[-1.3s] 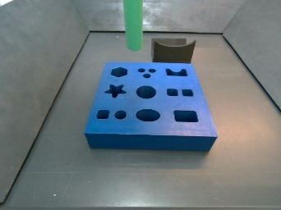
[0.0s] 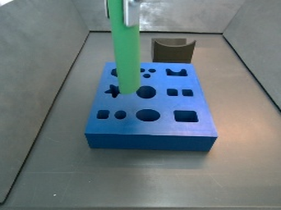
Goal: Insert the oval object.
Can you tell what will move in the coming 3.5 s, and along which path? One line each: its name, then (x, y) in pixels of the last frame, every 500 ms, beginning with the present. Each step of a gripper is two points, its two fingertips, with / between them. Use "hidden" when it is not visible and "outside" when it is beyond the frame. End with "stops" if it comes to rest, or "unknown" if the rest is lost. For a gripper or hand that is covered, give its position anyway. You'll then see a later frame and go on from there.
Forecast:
green oval peg: (126, 44) (131, 54) (134, 62) (134, 69) (145, 76) (147, 80) (147, 88) (149, 102)
gripper: (131, 22)/(113, 15) (126, 42)/(117, 32) (132, 48)/(130, 38) (128, 56)/(133, 45) (139, 62)/(143, 51) (147, 63)/(151, 52) (141, 72)/(144, 60) (145, 89)/(149, 77)

